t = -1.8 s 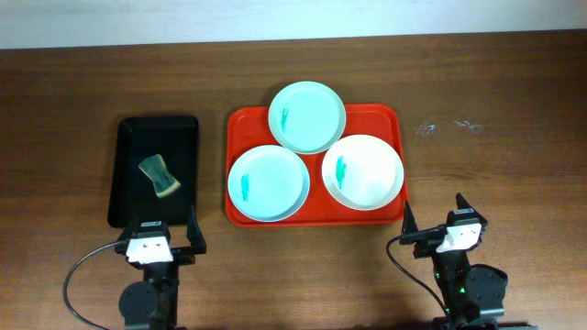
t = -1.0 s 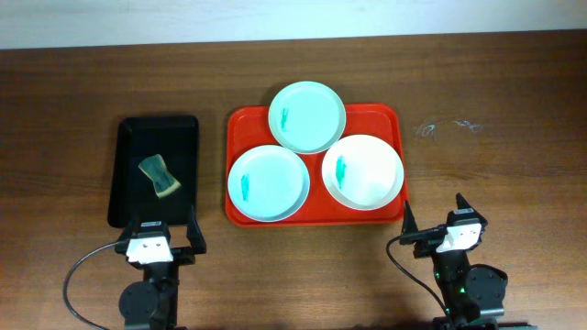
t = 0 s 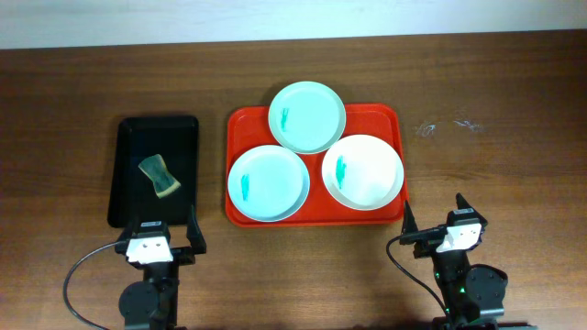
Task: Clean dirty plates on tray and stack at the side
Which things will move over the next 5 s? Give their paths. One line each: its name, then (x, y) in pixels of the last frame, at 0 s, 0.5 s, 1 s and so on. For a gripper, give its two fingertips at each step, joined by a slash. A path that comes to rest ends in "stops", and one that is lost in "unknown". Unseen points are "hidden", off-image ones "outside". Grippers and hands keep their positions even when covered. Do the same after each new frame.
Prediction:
green and yellow sponge: (160, 176) (160, 176) (160, 176) (160, 176) (160, 176) (160, 177) (162, 177) (162, 178) (163, 183) (147, 156) (156, 157)
robot's left gripper: (140, 212)/(190, 207) (191, 204)/(233, 243) (159, 156)/(209, 163) (124, 166)/(168, 141) (127, 174)/(161, 148) (146, 177)/(169, 159) (144, 189)/(177, 164) (153, 185)/(179, 165) (159, 179)/(159, 179) (138, 145)/(138, 145) (157, 169)/(157, 169)

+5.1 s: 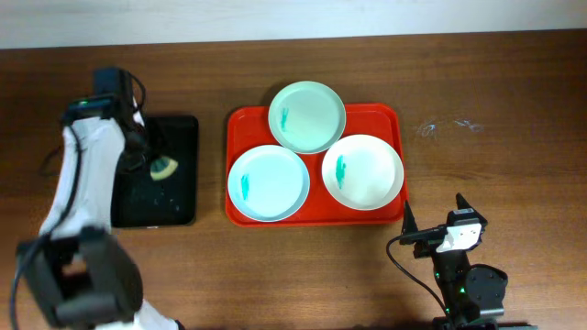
green and yellow sponge: (159, 159) (255, 181) (275, 184) stops
robot's left gripper: (160, 154)/(160, 154) (268, 171)/(268, 171) (271, 179)/(286, 177) (228, 145)/(274, 136) (192, 181)/(241, 172) (195, 182)/(244, 173) (195, 182)/(244, 173) (198, 183)/(247, 174) (199, 183)/(248, 174) (205, 185)/(253, 176) (228, 184)/(270, 176)
robot's right gripper: (407, 202)/(455, 196) (407, 202)/(455, 195) (407, 202)/(455, 196) (407, 202)/(455, 196) (384, 212)/(425, 190) (406, 218)/(445, 190) (365, 171)/(386, 168) (303, 176)/(318, 173) (298, 176)/(312, 172) (305, 178)/(313, 176) (308, 179)/(310, 178)

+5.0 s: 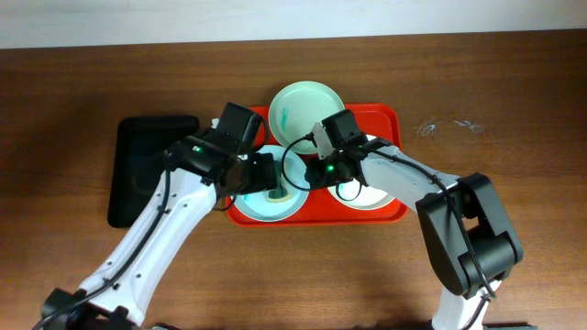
green and yellow sponge: (277, 182) (282, 183) (283, 182) (281, 184) (277, 183) (262, 179) (258, 180) (255, 175) (263, 173) (239, 180) (185, 173)
robot's left gripper: (228, 184)/(270, 176) (253, 183)/(274, 179) (268, 180)/(286, 176) (271, 180)/(286, 177) (277, 185)/(277, 185) (234, 184)/(234, 184) (266, 182)/(266, 182) (232, 174)/(232, 174) (268, 172)/(268, 172) (232, 181)/(232, 181) (179, 147)/(179, 147)
robot's right gripper: (308, 179)/(310, 178) (310, 180)/(311, 180) (311, 180)/(311, 180) (309, 181)/(311, 180) (310, 180)/(312, 180) (307, 181)/(309, 181) (308, 182)/(310, 182) (306, 182)/(308, 181) (307, 182)/(309, 182) (307, 182)/(308, 182) (317, 167)/(317, 167)

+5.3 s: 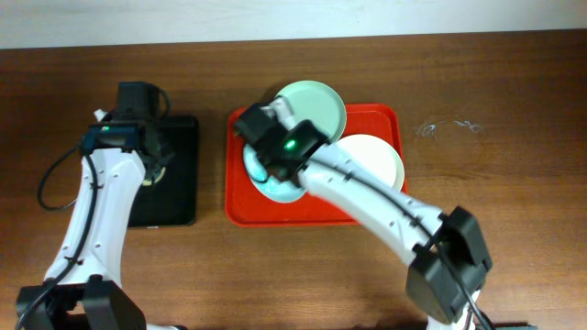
green and yellow sponge: (152, 169) (156, 171) (198, 163) (236, 163) (257, 170) (263, 169) (254, 164) (248, 173) hidden (162, 161) (162, 161)
light blue plate: (277, 169) (273, 166) (275, 184) (278, 186) (278, 179) (277, 178) (274, 179) (273, 179) (267, 181) (286, 154) (301, 132)
robot's left gripper: (144, 164)/(144, 164) (145, 169)/(145, 169) (201, 156)/(201, 156) (233, 159)/(233, 159) (263, 168)/(263, 168) (263, 168)/(263, 168) (244, 163)/(244, 163) (247, 180)/(247, 180) (202, 142)/(202, 142) (152, 157)/(152, 157) (152, 156)/(152, 156)
robot's right gripper: (304, 138)/(304, 138) (281, 141)/(281, 141) (319, 164)/(320, 164) (313, 172)/(313, 172) (315, 166)/(315, 166) (314, 167)/(314, 167) (311, 170)/(311, 170) (311, 170)/(312, 170) (305, 171)/(306, 171) (294, 130)/(294, 130) (314, 117)/(314, 117)

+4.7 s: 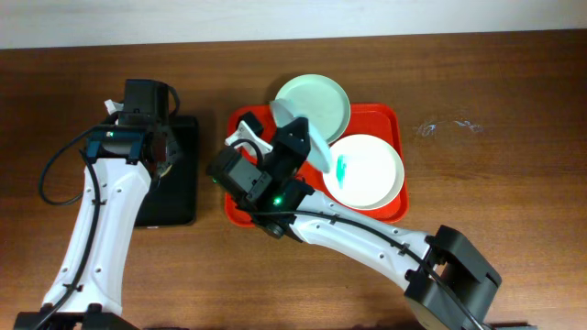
light blue plate: (301, 136) (301, 129) (336, 113) (442, 119) (449, 122) stops
pale green plate: (312, 111) (312, 111) (312, 111) (312, 111) (312, 111) (312, 111) (311, 111) (303, 123) (286, 151) (274, 174) (271, 173)
robot's left gripper: (152, 156)/(152, 156) (152, 156)/(152, 156) (152, 156)/(152, 156) (152, 155)/(152, 155) (152, 155)/(152, 155) (152, 155)/(152, 155) (153, 155)/(153, 155) (153, 155)/(153, 155) (153, 154)/(153, 154) (152, 157)/(152, 157) (158, 169)/(158, 169)
robot's right gripper: (308, 118)/(308, 118) (301, 140)/(301, 140) (378, 106)/(378, 106) (482, 138)/(482, 138) (448, 98)/(477, 119) (338, 102)/(369, 97) (334, 109)/(349, 108) (332, 112)/(348, 111) (328, 120)/(328, 120) (311, 167)/(311, 167) (303, 160)/(308, 158)

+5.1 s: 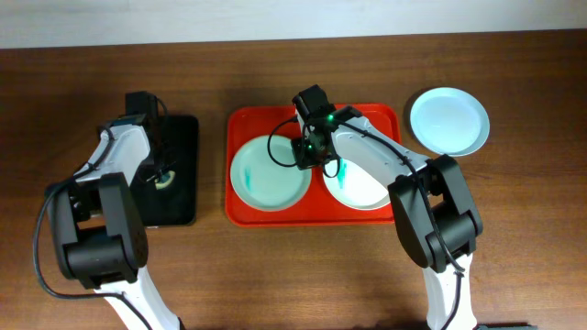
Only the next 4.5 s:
green and yellow sponge: (161, 172) (161, 174) (189, 154) (223, 162) (258, 171) (253, 173) (249, 176) (245, 179) (206, 170) (167, 161)
pale green plate: (271, 172) (270, 170) (268, 171) (267, 171) (267, 171) (265, 171) (264, 172) (262, 172) (276, 145) (289, 118)
robot's left gripper: (158, 171)/(158, 171) (158, 173)/(158, 173) (188, 152)/(188, 152) (254, 161)/(254, 161) (257, 169)/(257, 169) (226, 163)/(226, 163) (255, 173)/(255, 173) (235, 177)/(235, 177) (195, 144)/(195, 144) (151, 154)/(151, 154)
robot's right gripper: (306, 159)/(306, 159) (305, 160)/(307, 160) (304, 161)/(305, 161) (303, 161)/(304, 161) (303, 161)/(304, 161) (297, 164)/(297, 164) (300, 163)/(300, 163) (300, 163)/(300, 163) (304, 156)/(304, 156) (300, 95)/(300, 95)

